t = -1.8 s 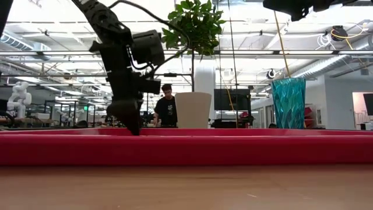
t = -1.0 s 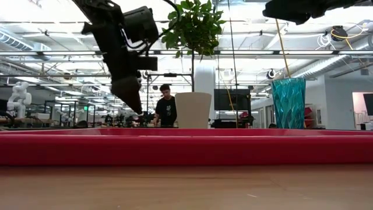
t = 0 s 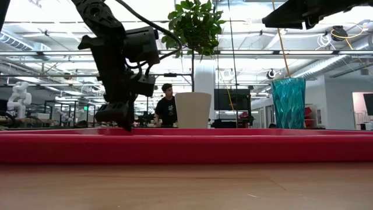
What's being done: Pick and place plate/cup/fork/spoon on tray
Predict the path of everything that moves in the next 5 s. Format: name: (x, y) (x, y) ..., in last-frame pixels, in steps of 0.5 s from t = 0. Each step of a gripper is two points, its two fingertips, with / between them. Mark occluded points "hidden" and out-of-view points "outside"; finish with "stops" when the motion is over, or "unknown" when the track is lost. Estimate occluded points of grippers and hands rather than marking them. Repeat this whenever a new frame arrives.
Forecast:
teal plastic cup: (289, 105) (289, 105) (289, 105) (289, 105) (289, 105) (289, 105) (289, 105) (290, 105) (291, 102) (265, 93) (227, 78)
robot's left gripper: (133, 123)/(130, 131) (140, 121)/(137, 129) (159, 101)/(159, 106) (193, 9)/(193, 4) (194, 1)/outside (193, 11)/(192, 6) (191, 16)/(191, 12) (191, 18)/(191, 13) (191, 19)/(190, 15) (176, 31)/(176, 28) (162, 28)/(161, 24)
robot's right gripper: (264, 17)/(267, 20) (264, 17)/(267, 20) (265, 11)/(270, 13) outside (276, 47)/(279, 45) (279, 66)/(282, 67) (274, 81)/(278, 80) (282, 87)/(283, 87) (293, 84)/(293, 84) (269, 65)/(269, 65) (233, 53)/(233, 53)

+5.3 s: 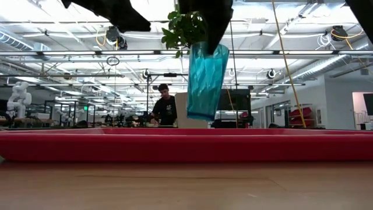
teal plastic cup: (206, 80) (203, 88) (210, 96) (208, 98) (207, 98) (207, 98) (207, 98) (207, 98) (206, 98) (204, 98) (201, 97)
robot's left gripper: (151, 29)/(150, 26) (142, 13)/(140, 8) (141, 14)/(139, 7) (141, 15)/(139, 8) (140, 18)/(139, 11) (156, 33)/(155, 28) (171, 38)/(175, 33) (193, 62)/(199, 58) (190, 68)/(197, 64) (185, 77)/(192, 74) (180, 78)/(187, 76)
robot's right gripper: (214, 55)/(214, 55) (209, 62)/(209, 62) (219, 79)/(219, 79) (212, 78)/(211, 80) (210, 55)/(209, 59) (236, 8)/(239, 13) (274, 78)/(279, 81) (286, 72)/(290, 75) (293, 74)/(295, 77) stops

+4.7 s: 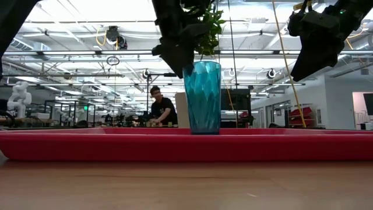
teal plastic cup: (203, 97) (200, 97) (189, 96) (160, 96) (148, 96) (143, 96) (139, 96) (137, 96) (133, 97) (128, 98) (128, 97)
robot's left gripper: (182, 78)/(189, 76) (182, 78)/(185, 77) (177, 73)/(177, 73) (154, 73)/(154, 73) (144, 69)/(144, 69) (140, 70)/(140, 70) (137, 80)/(137, 80) (137, 81)/(137, 81) (130, 77)/(130, 77) (125, 78)/(125, 78) (124, 84)/(124, 84)
robot's right gripper: (292, 73)/(295, 77) (292, 73)/(294, 77) (291, 72)/(293, 76) (291, 72)/(293, 76) (291, 72)/(293, 76) (291, 72)/(293, 76) (296, 84)/(298, 87) stops

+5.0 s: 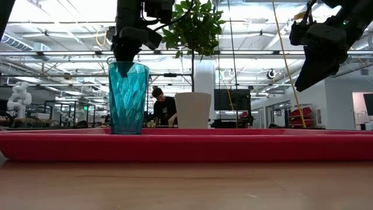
robot's left gripper: (124, 84)/(124, 84) (122, 83)/(123, 83) (122, 82)/(123, 82) (131, 54)/(132, 52) (111, 53)/(113, 52) (88, 85)/(89, 85) (73, 103)/(74, 102) (79, 113)/(80, 113) (91, 111)/(92, 111) (91, 111)/(92, 111) (95, 111)/(96, 110)
robot's right gripper: (297, 84)/(298, 87) (296, 83)/(297, 86) (295, 83)/(297, 86) (295, 82)/(296, 85) (295, 82)/(296, 85) (284, 73)/(285, 77) (257, 67)/(257, 72) (220, 71)/(221, 75) (209, 81)/(210, 83) (210, 78)/(212, 81) (220, 83)/(221, 86)

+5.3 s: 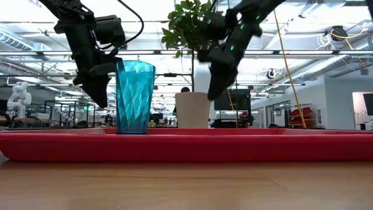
orange plastic fork: hidden hidden hidden hidden hidden hidden hidden (186, 114) (217, 110) (260, 106) (293, 101)
robot's left gripper: (103, 108)/(105, 108) (85, 110)/(87, 111) (84, 107)/(86, 109) (85, 106)/(86, 107) (85, 106)/(87, 107) (86, 106)/(87, 107) (86, 106)/(87, 107) (86, 106)/(88, 107) (93, 101)/(94, 103) (117, 88)/(117, 90) (130, 67)/(130, 68)
robot's right gripper: (209, 99)/(211, 100) (193, 111)/(196, 112) (189, 123)/(191, 124) (184, 125)/(187, 125) (186, 131)/(189, 131) (187, 135)/(191, 135) (190, 136)/(191, 135) (191, 125)/(192, 125) (232, 103)/(234, 103) (273, 96)/(277, 97) (302, 91)/(309, 92)

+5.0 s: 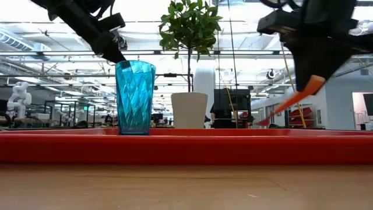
orange plastic fork: (293, 101) (306, 114) (319, 127) (329, 133) (329, 135) (325, 135) (331, 136) stops
robot's left gripper: (130, 67)/(130, 68) (133, 66)/(132, 66) (130, 68)/(130, 68) (130, 68)/(130, 68) (130, 69)/(129, 69) (129, 69)/(129, 69) (129, 70)/(128, 70) (129, 70)/(128, 70) (128, 70)/(128, 70) (129, 69)/(129, 69) (114, 78)/(114, 77)
robot's right gripper: (302, 91)/(309, 92) (328, 122)/(336, 123) (335, 132)/(345, 133) (352, 140)/(362, 140) (352, 152)/(372, 154) (369, 156)/outside (365, 149)/outside outside (331, 106)/(351, 111) (255, 62)/(261, 67) (216, 43)/(220, 45)

